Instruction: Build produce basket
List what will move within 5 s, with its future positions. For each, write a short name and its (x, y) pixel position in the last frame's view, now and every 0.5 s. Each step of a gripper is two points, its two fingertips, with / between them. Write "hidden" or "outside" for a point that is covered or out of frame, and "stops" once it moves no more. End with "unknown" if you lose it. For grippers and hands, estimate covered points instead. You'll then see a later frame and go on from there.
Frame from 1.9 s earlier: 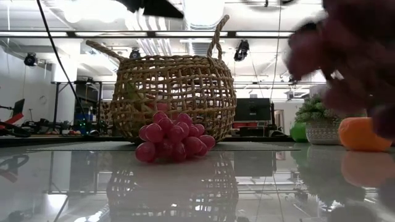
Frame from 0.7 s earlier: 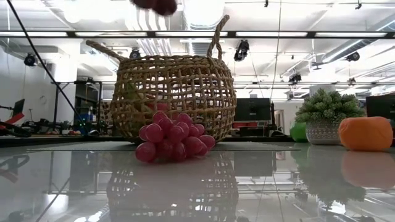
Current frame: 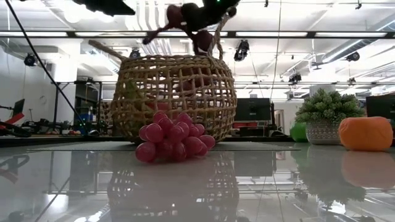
dark purple grape bunch: (193, 55) (194, 63) (194, 68) (186, 78) (168, 88) (160, 93) stops
robot's left gripper: (131, 11)/(132, 11) (130, 13)/(130, 13) (130, 13)/(130, 13) (130, 13)/(130, 13) (130, 13)/(130, 13) (132, 11)/(132, 11) outside outside stops
robot's right gripper: (188, 29)/(196, 27) (185, 42)/(194, 40) (182, 40)/(193, 40) (184, 47)/(195, 50) (181, 44)/(192, 47) outside outside (263, 27)/(263, 27) (265, 37)/(265, 37) (281, 57)/(279, 66) (332, 93)/(341, 98)

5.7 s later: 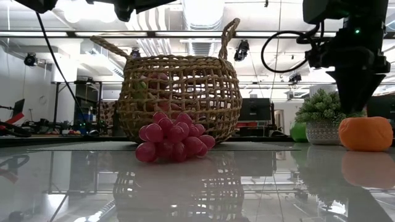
orange: (365, 134) (365, 134) (365, 134) (370, 134) (314, 93) hidden hidden (223, 1) hidden hidden hidden
robot's right gripper: (347, 114)/(357, 112) (348, 125)/(361, 120) (349, 129)/(360, 124) (355, 134)/(365, 128) (303, 83)/(308, 93) outside outside outside outside outside outside

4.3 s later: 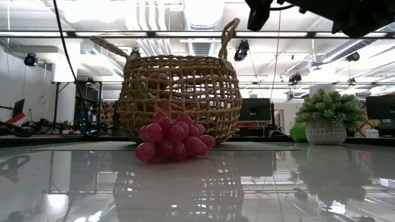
orange: hidden hidden hidden (219, 1) (204, 11) (199, 51) (194, 91) (194, 100) (194, 103) (199, 116) (200, 120)
robot's left gripper: outside outside outside outside (190, 6)/(200, 2) (187, 50)/(194, 44) (185, 90)/(192, 90) (187, 105)/(194, 109) (188, 99)/(196, 102) (189, 96)/(197, 98) (190, 23)/(194, 8)
robot's right gripper: outside outside outside outside outside/(249, 20) (271, 5)/(262, 31) (267, 20)/(259, 42) (267, 21)/(259, 43) (269, 25)/(260, 47) (268, 25)/(260, 47) (271, 23)/(264, 51)

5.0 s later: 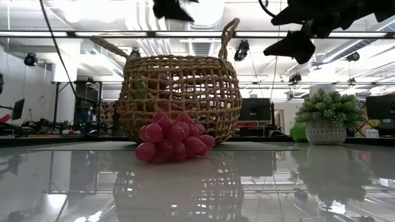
pink-red grape bunch: (173, 138) (173, 138) (173, 138) (173, 138) (174, 138) (175, 138) (176, 139) (176, 139) (174, 129) (171, 116) (172, 105)
robot's left gripper: (190, 23)/(194, 8) outside outside outside (173, 5)/outside outside outside outside (156, 0)/outside (156, 0)/outside outside
robot's right gripper: (271, 23)/(264, 51) (290, 6)/(279, 49) (290, 33)/(286, 73) (237, 71)/(218, 78) (171, 97)/(162, 96) (173, 117)/(167, 115) (166, 105)/(162, 105) (162, 113)/(156, 117) (160, 122)/(157, 124) (158, 112)/(158, 112) (163, 30)/(162, 31)

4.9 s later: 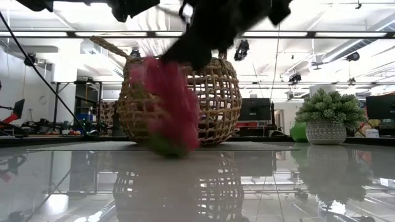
pink-red grape bunch: (169, 106) (181, 101) (194, 96) (194, 104) (189, 115) stops
robot's right gripper: (163, 59)/(163, 60) outside (193, 42)/(193, 42) (196, 48)/(203, 48) (200, 15)/(207, 17) (256, 19)/(262, 23) (329, 55)/(336, 58) outside outside outside (341, 65)/(330, 83)

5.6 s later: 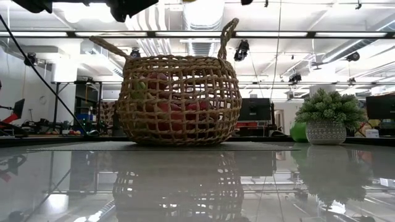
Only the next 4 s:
small yellow-orange fruit: (189, 0) (180, 49) (172, 99) stops
robot's right gripper: outside (186, 27)/(193, 29) (177, 30)/(190, 31) (200, 2)/(212, 4) (250, 57)/(263, 57) (279, 96)/(295, 94) (286, 114)/(301, 111) (291, 124)/(307, 120) (293, 131)/(307, 128)

